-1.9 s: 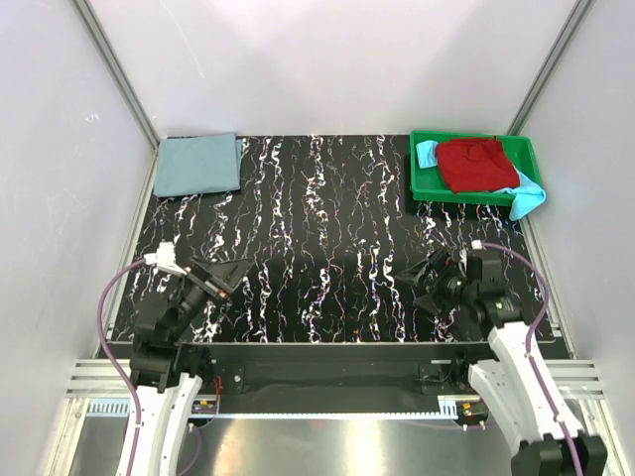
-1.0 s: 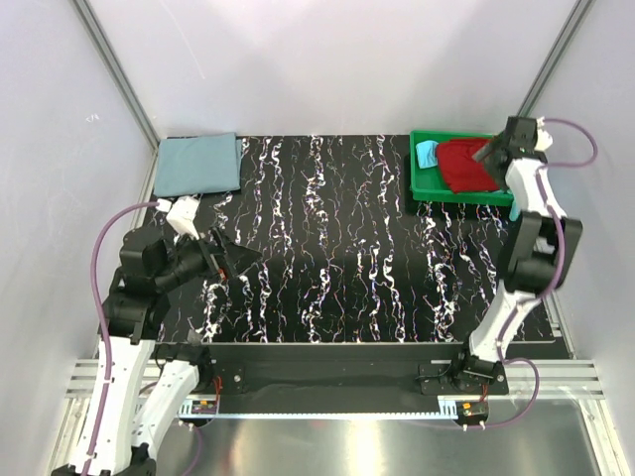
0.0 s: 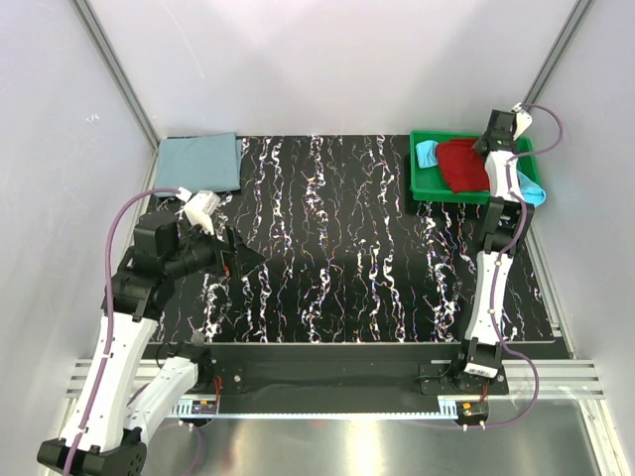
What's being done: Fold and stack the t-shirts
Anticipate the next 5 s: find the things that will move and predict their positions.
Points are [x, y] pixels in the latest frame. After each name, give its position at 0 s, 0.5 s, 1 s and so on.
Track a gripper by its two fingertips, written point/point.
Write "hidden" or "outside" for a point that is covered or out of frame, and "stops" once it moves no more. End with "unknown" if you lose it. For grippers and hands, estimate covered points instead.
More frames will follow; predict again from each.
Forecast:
red t-shirt: [475, 165] [475, 164] [535, 105] [440, 128] [396, 171] [366, 218] [346, 253] stops
robot's left gripper: [238, 250]/[264, 256] [237, 245]/[263, 248] [237, 247]/[263, 245] [239, 247]/[262, 241] [233, 256]/[256, 246] [260, 285]/[278, 266] [311, 261]/[336, 254] [336, 265]/[361, 265] [365, 286]/[393, 293] [378, 299]/[409, 311] [377, 297]/[400, 303]
robot's right gripper: [483, 148]/[491, 154] [493, 138]/[493, 138] [545, 5]/[545, 5] outside [385, 189]/[385, 189] [381, 295]/[387, 304] [385, 255]/[405, 272] [404, 266]/[424, 282] [398, 275]/[415, 289] [397, 280]/[412, 294] [398, 280]/[407, 289]

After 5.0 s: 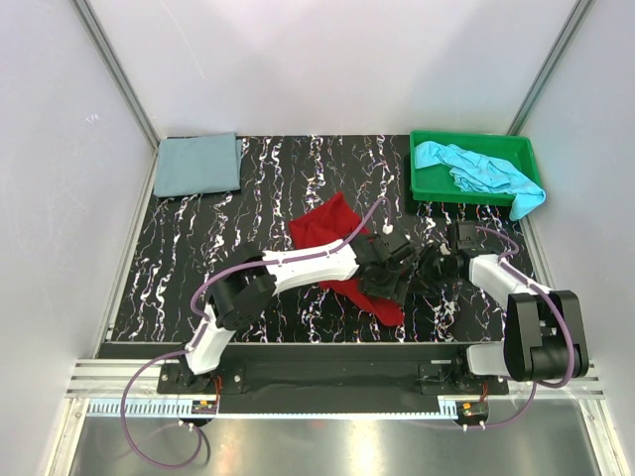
red t-shirt: [349, 256] [348, 255] [347, 255] [347, 250] [339, 225] [227, 203] [259, 229] [302, 243] [331, 246] [340, 247] [340, 247]
robot's left gripper: [377, 297]/[401, 303] [373, 296]/[393, 300] [371, 299]/[373, 299] [366, 269]/[366, 269] [302, 181]/[302, 181] [126, 138]/[126, 138] [278, 170]/[278, 170] [378, 273]/[378, 273] [375, 279]/[383, 281] [241, 249]/[263, 239] [198, 269]/[213, 251]
robot's right gripper: [398, 280]/[407, 289] [397, 284]/[406, 293] [399, 288]/[399, 288] [408, 259]/[408, 259] [373, 146]/[373, 146] [275, 60]/[275, 60] [362, 115]/[362, 115] [422, 215]/[422, 215] [447, 229]/[447, 229] [439, 215]/[458, 224] [336, 258]/[346, 258]

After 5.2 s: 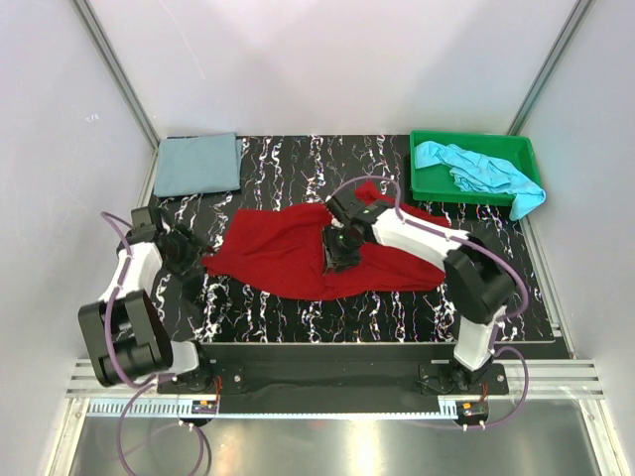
robot's right gripper: [325, 272]/[335, 272] [322, 276]/[331, 274] [325, 286]/[330, 284] [331, 285]/[333, 284] [333, 284]/[336, 283] [336, 283]/[336, 283] [352, 264]/[352, 264] [350, 271]/[352, 270] [347, 276]/[348, 276] [340, 282]/[346, 280] [342, 281]/[349, 280]

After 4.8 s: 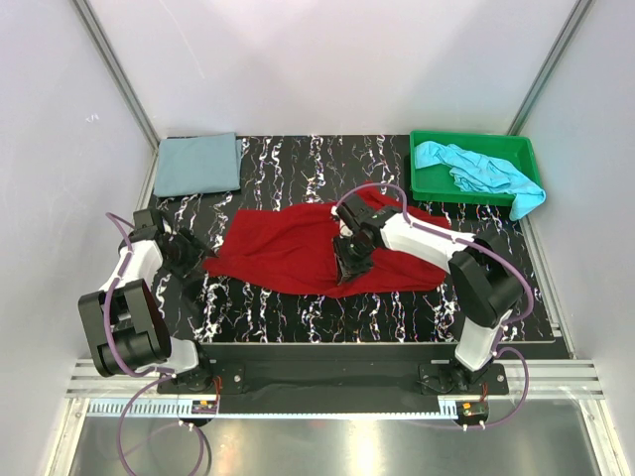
red t-shirt: [340, 246] [340, 246] [340, 246] [340, 246] [340, 247] [339, 247] [339, 247] [339, 247] [339, 247] [334, 236] [324, 199]
robot's left gripper: [204, 274]/[216, 257] [204, 274]/[217, 257] [204, 274]/[218, 257] [205, 274]/[218, 256] [208, 270]/[221, 255] [205, 259]/[214, 248] [205, 263]/[215, 251] [204, 267]/[213, 258] [208, 259]/[208, 259] [191, 211]/[191, 211] [160, 134]/[160, 134]
robot's right gripper: [340, 282]/[346, 281] [346, 283]/[349, 283] [346, 284]/[352, 284] [354, 283]/[354, 283] [374, 289]/[374, 289] [379, 292]/[379, 292] [381, 291]/[381, 291] [381, 292]/[381, 292] [382, 291]/[382, 291] [432, 229]/[432, 229] [522, 148]/[522, 148]

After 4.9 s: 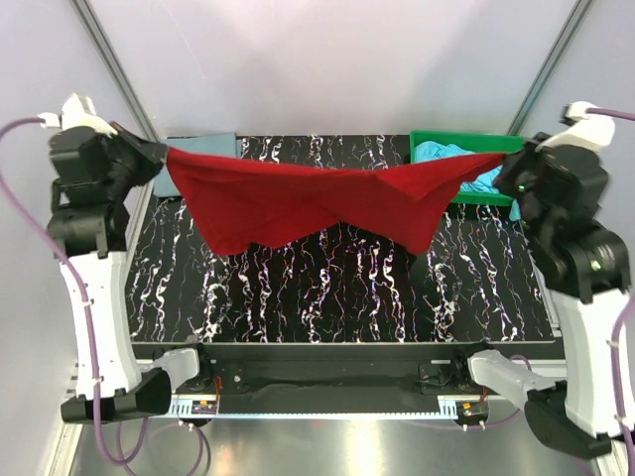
red t-shirt: [322, 197] [335, 211] [350, 207] [360, 185] [351, 225] [338, 251] [335, 262] [333, 268] [328, 272] stops
robot's left gripper: [163, 145]/[163, 145] [124, 92]/[124, 92] [175, 126]/[175, 126] [144, 109]/[144, 109] [112, 107]/[112, 107] [201, 186]/[201, 186] [205, 191]/[205, 191] [222, 291]/[223, 290] [214, 312]/[225, 294] [222, 322]/[228, 312] [224, 320]/[230, 306]
robot's right gripper: [509, 156]/[509, 156] [632, 89]/[632, 89] [546, 82]/[546, 82] [608, 94]/[608, 94] outside [486, 150]/[486, 150] [482, 167]/[482, 167] [453, 247]/[453, 247] stops

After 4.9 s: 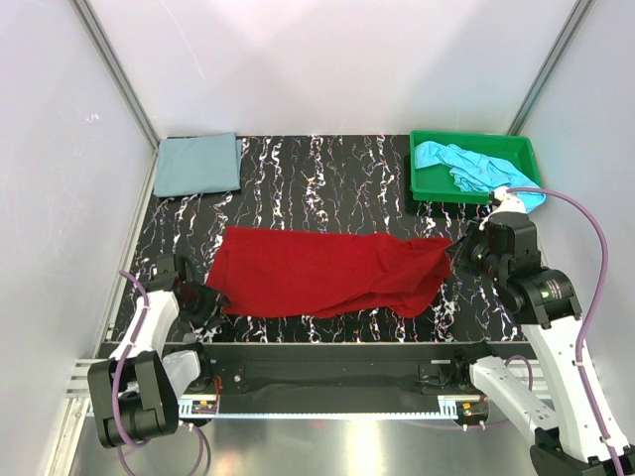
red t-shirt: [327, 272] [327, 271] [328, 270] [324, 232] [353, 170] [345, 167] [326, 177] [338, 158] [322, 216] [320, 255] [314, 270]
robot's left gripper: [223, 320]/[230, 306] [228, 313]/[232, 305] [227, 302]/[227, 302] [202, 166]/[202, 166] [148, 60]/[148, 60] [94, 35]/[94, 35] [107, 50]/[107, 50] [69, 35]/[69, 35] [55, 50]/[55, 50] [181, 152]/[181, 152] [210, 210]/[210, 210]
robot's right gripper: [449, 249]/[449, 249] [451, 249]/[451, 249] [453, 245]/[453, 245] [457, 146]/[457, 146] [591, 49]/[591, 49] outside [578, 42]/[578, 42] outside outside [442, 111]/[442, 111] [404, 164]/[404, 164]

